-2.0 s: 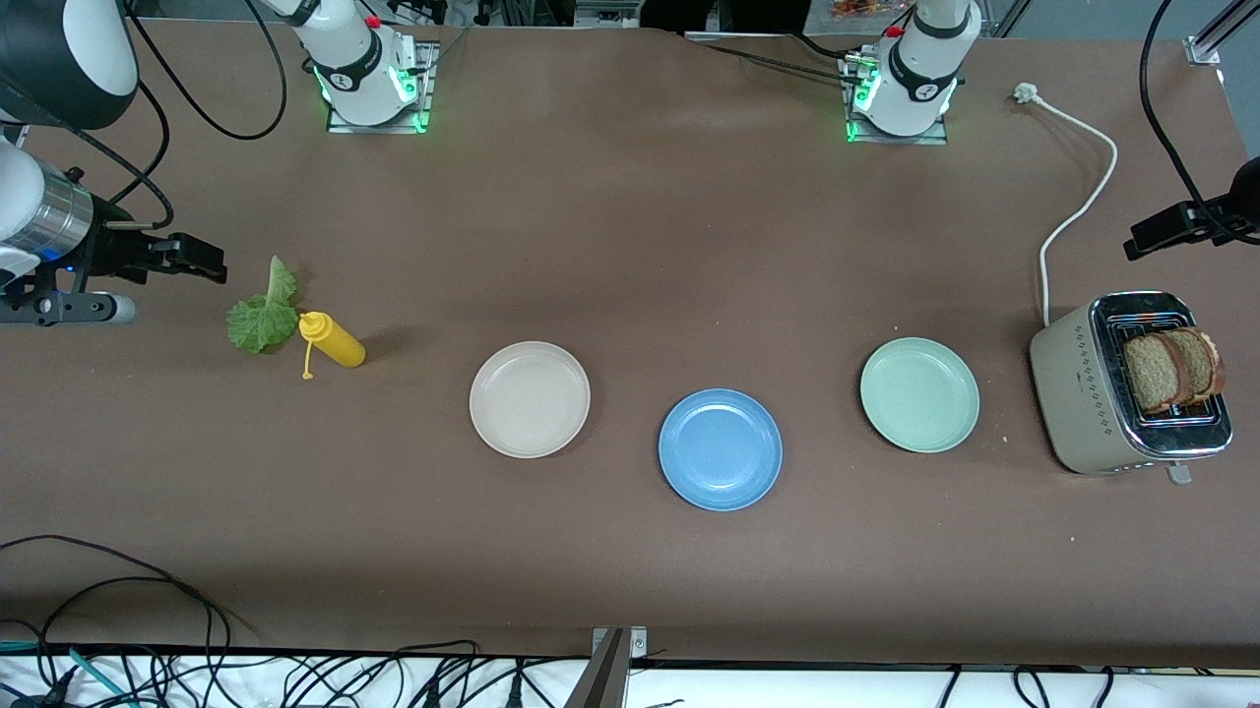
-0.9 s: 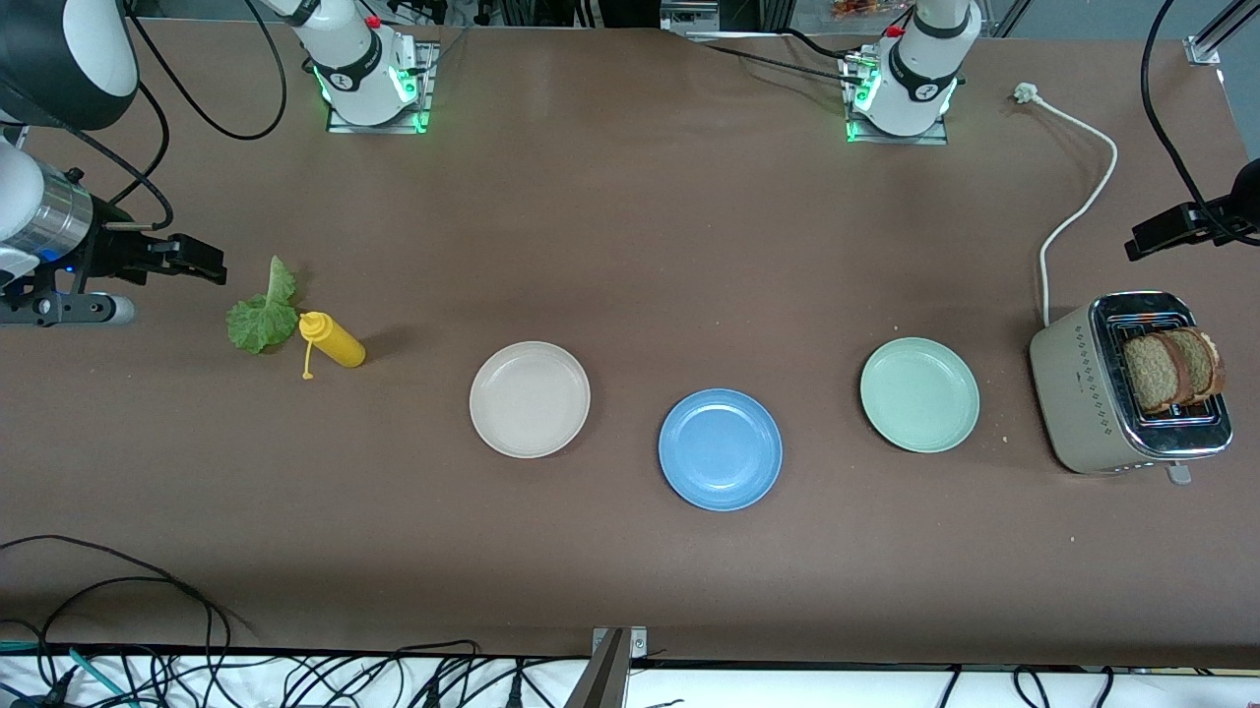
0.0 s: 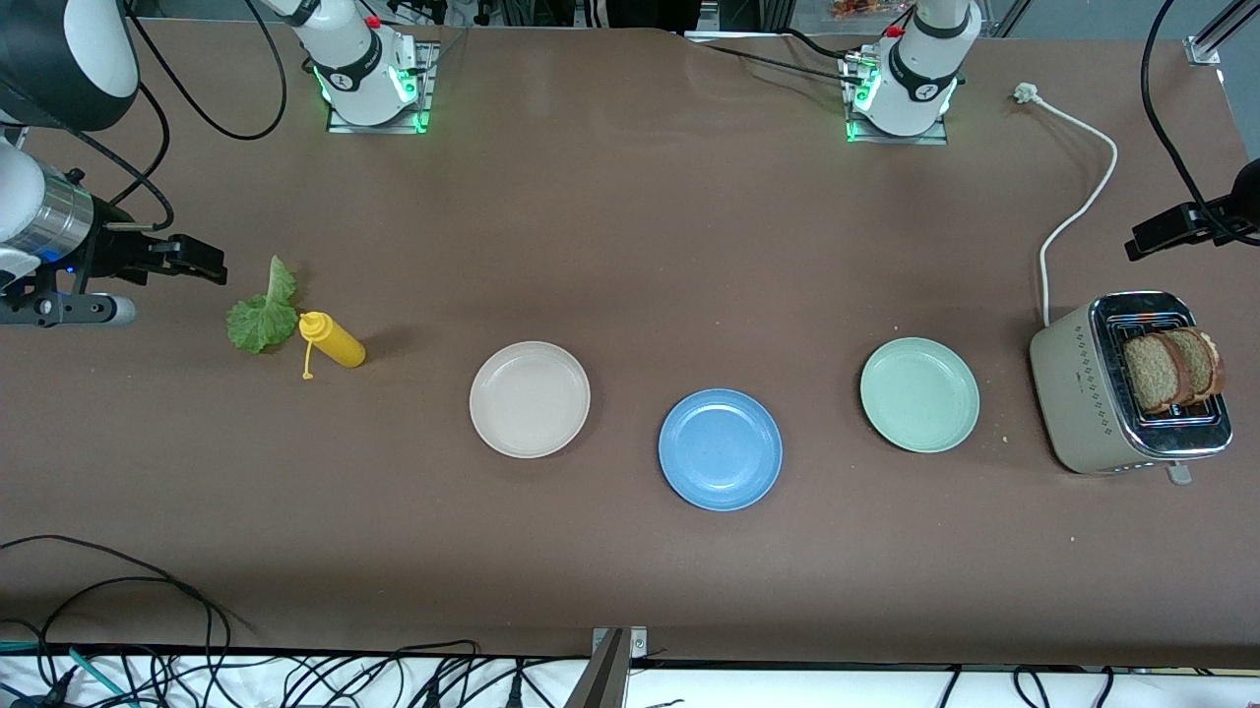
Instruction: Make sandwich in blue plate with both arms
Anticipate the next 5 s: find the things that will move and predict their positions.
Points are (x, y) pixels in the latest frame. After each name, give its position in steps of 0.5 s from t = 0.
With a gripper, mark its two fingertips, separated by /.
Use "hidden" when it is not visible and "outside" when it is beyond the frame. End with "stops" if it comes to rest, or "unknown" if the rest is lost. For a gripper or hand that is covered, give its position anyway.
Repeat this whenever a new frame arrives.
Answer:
robot's left gripper: (1131, 251)/(1210, 238) (1131, 251)/(1210, 238) (1133, 251)/(1212, 237) (1135, 251)/(1214, 237) (1135, 251)/(1214, 237) (1135, 251)/(1214, 237) (1135, 251)/(1214, 237) (1134, 258)/(1211, 245) (1186, 296)/(1255, 285) (1191, 353)/(1258, 345) (1176, 382)/(1240, 375)

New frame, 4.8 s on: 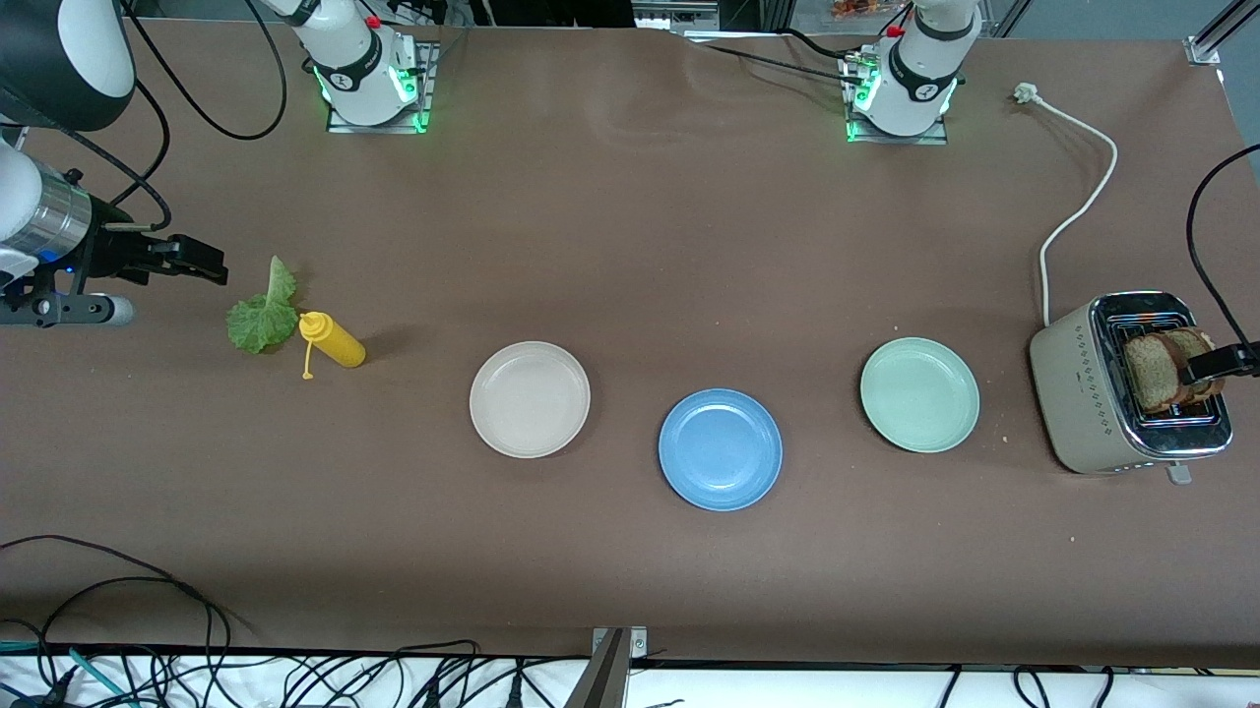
bread slice: (1156, 374) (1156, 374) (1155, 373) (1153, 372) (1151, 370) (1152, 357) (1167, 308) (1140, 291) (1018, 304) (912, 344) (814, 389)
robot's left gripper: (1184, 377)/(1249, 370) (1175, 385)/(1239, 377) (1166, 387)/(1224, 377) (1149, 390)/(1199, 381) (1160, 385)/(1170, 383) (1170, 365)/(1177, 364) (1220, 300)/(1226, 299) (1179, 293)/(1185, 292) (1053, 309)/(1058, 308) (944, 354)/(948, 354) (836, 400)/(840, 399)

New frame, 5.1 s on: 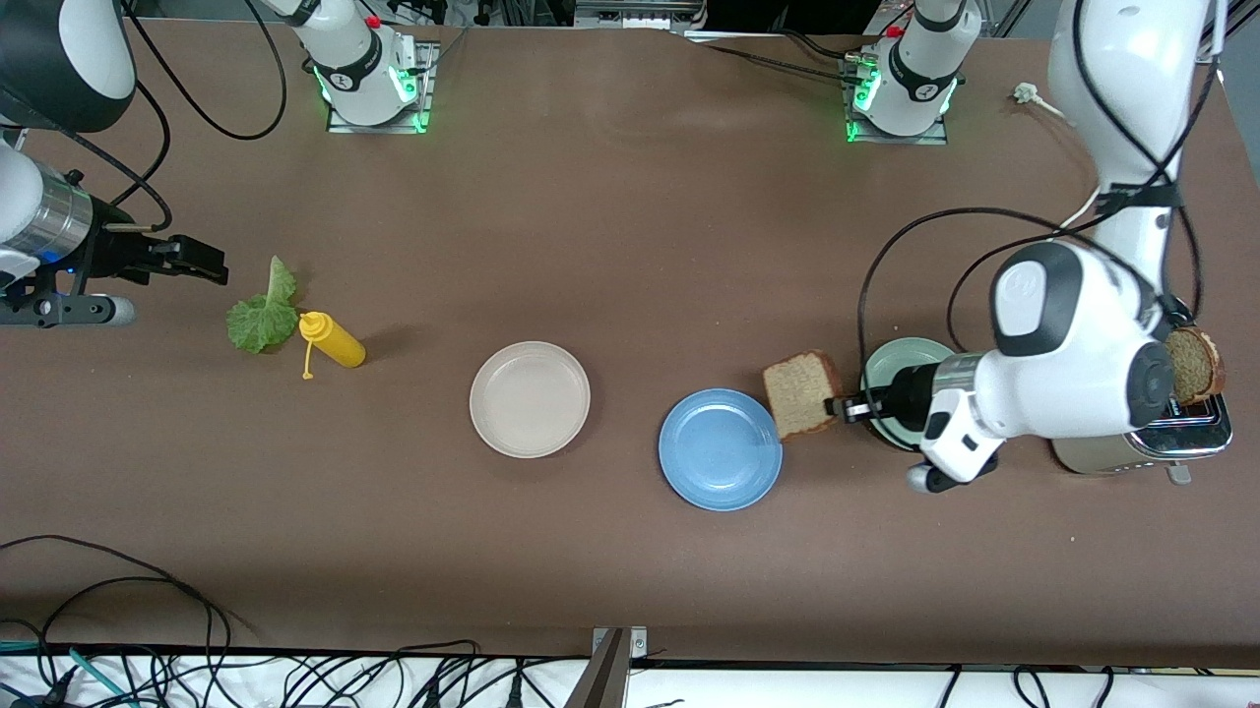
bread slice: (803, 393) (770, 410) (738, 426) (705, 442) (705, 441) (712, 443) (719, 445) stops
robot's left gripper: (829, 404)/(833, 403) (773, 442)/(777, 441) (735, 446)/(739, 445) (724, 447)/(727, 446) (725, 447)/(729, 447) (740, 463)/(768, 456) (750, 469)/(793, 458) (831, 448)/(886, 441) (972, 408)/(1035, 394) (1078, 317)/(1145, 293) (1097, 279)/(1172, 243)
robot's right gripper: (149, 278)/(221, 278) (149, 278)/(221, 278) (149, 278)/(221, 278) (149, 278)/(221, 278) (149, 278)/(221, 278) (149, 278)/(221, 278) (137, 278)/(208, 279) (139, 300)/(205, 301) (195, 313)/(252, 314) (223, 287)/(276, 289) (233, 283)/(284, 285)

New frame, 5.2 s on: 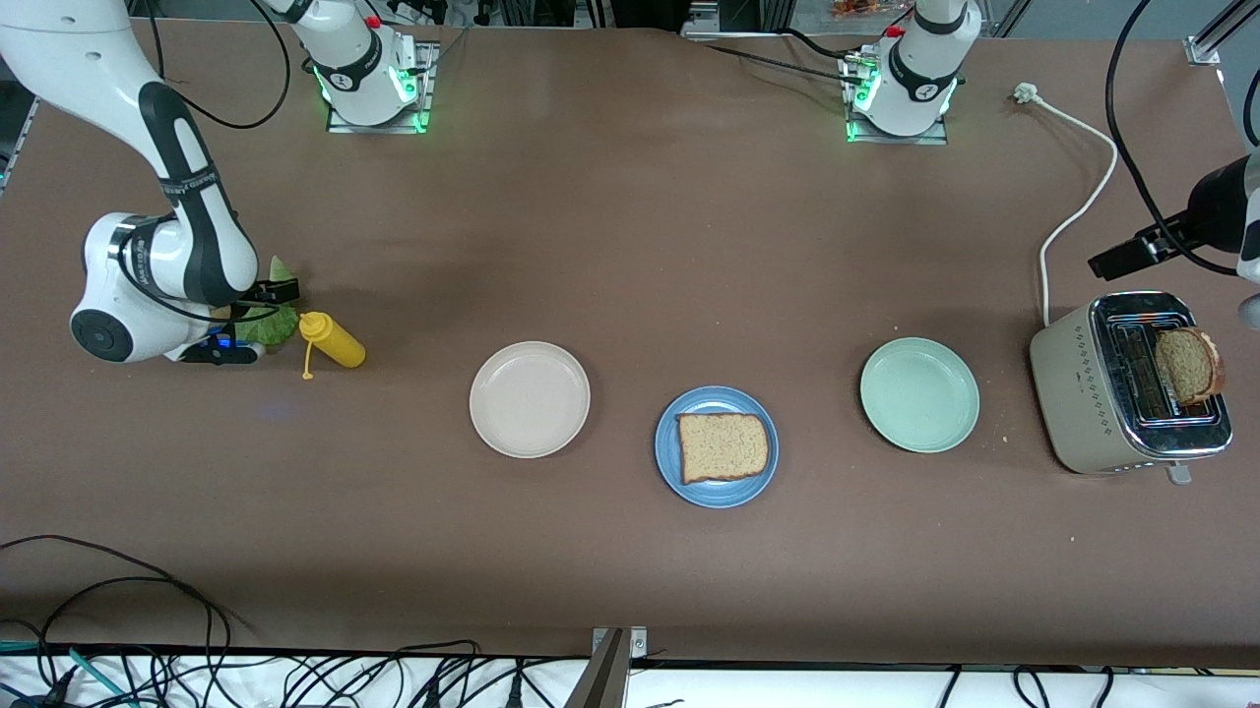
green lettuce leaf: (264, 315) (264, 315) (264, 315) (257, 318) (211, 327) (270, 349) (456, 370) (626, 377) (691, 387) (714, 391) (719, 406)
robot's left gripper: (1096, 265)/(1172, 229) (1059, 241)/(1134, 210) (1054, 220)/(1127, 191) (1086, 224)/(1157, 206) (1090, 235)/(1163, 219) (1090, 259)/(1165, 243) (1090, 257)/(1165, 242) (1074, 255)/(1150, 242) stops
robot's right gripper: (242, 281)/(291, 282) (234, 276)/(279, 277) (255, 276)/(273, 276) (259, 279)/(260, 279) (209, 281)/(211, 281) (245, 297)/(247, 296) (439, 323)/(441, 321) (605, 339)/(606, 338) (661, 371)/(662, 369) (677, 385)/(677, 383) (686, 414)/(687, 412)

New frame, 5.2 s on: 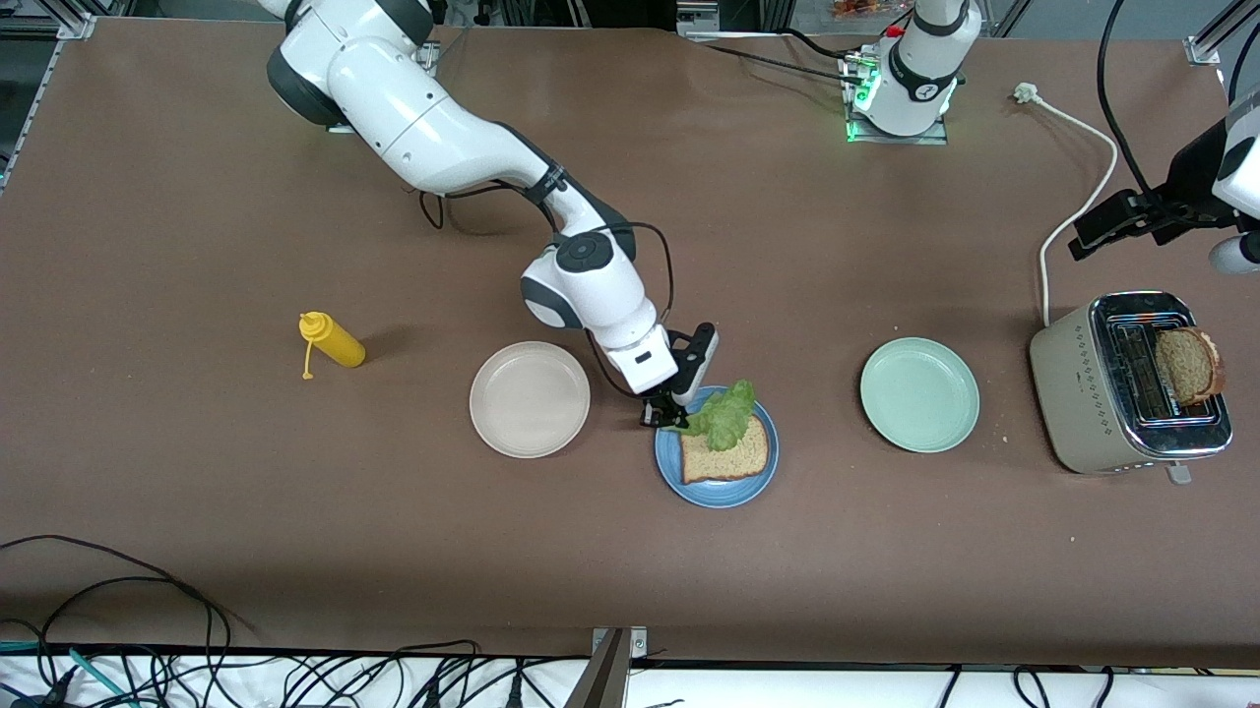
green lettuce leaf: (721, 415) (717, 418) (716, 421) (721, 427) (722, 452) stops
robot's left gripper: (1076, 251)/(1152, 238) (1086, 252)/(1161, 237) (1089, 252)/(1163, 237) (1091, 253)/(1165, 237) (1092, 253)/(1167, 237) (1099, 253)/(1173, 236) stops
robot's right gripper: (683, 424)/(684, 422) (675, 434)/(676, 432) (683, 434)/(684, 432) (683, 434)/(684, 431) (676, 446)/(689, 417) (651, 460)/(678, 414) (510, 416)/(558, 368) (302, 366)/(367, 329) (205, 331)/(259, 295) (218, 336)/(241, 283) (264, 349)/(272, 295)

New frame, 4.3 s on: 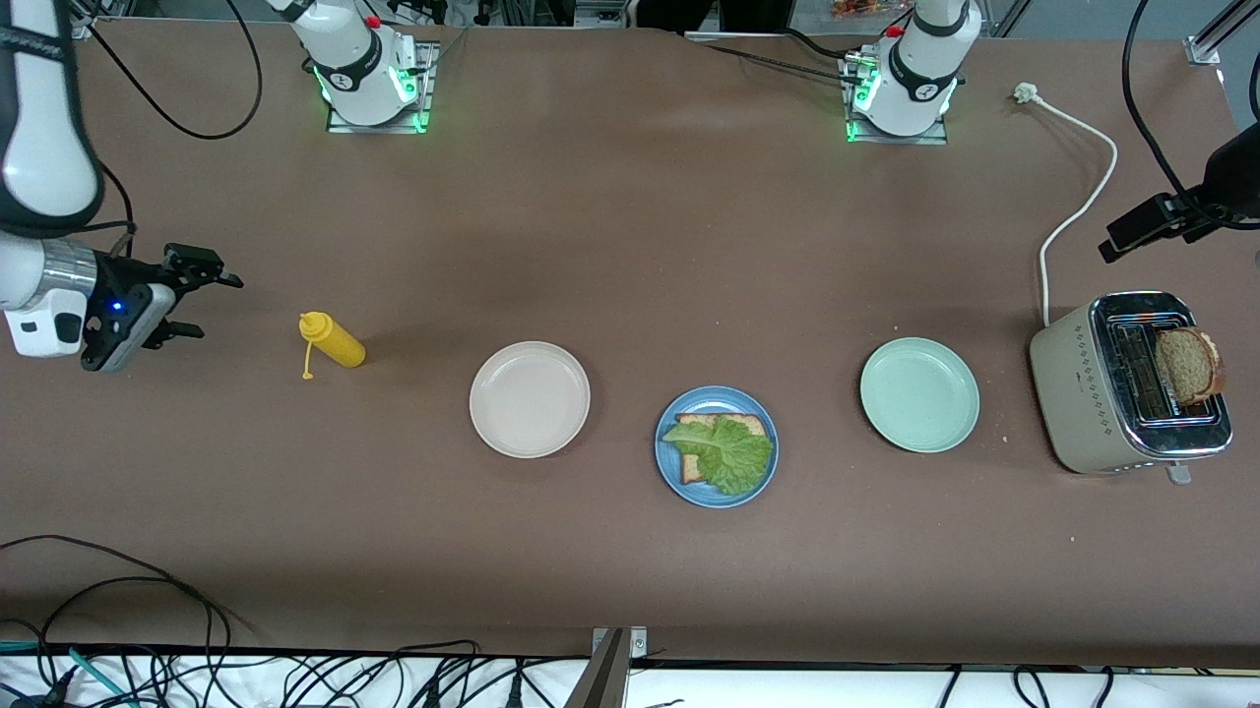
yellow mustard bottle: (333, 340) (333, 340) (333, 340) (333, 340) (333, 338) (350, 371) (436, 378) (543, 375) (601, 379) (608, 388) (606, 396)
robot's right gripper: (203, 330)/(238, 284) (244, 345)/(256, 290) (296, 356)/(300, 303) (320, 359)/(322, 308) (351, 360)/(352, 318) (374, 374)/(374, 358) (453, 406)/(454, 397) (570, 396)/(573, 389) (597, 392)/(601, 387) (600, 414)/(602, 409) (602, 422)/(604, 418)

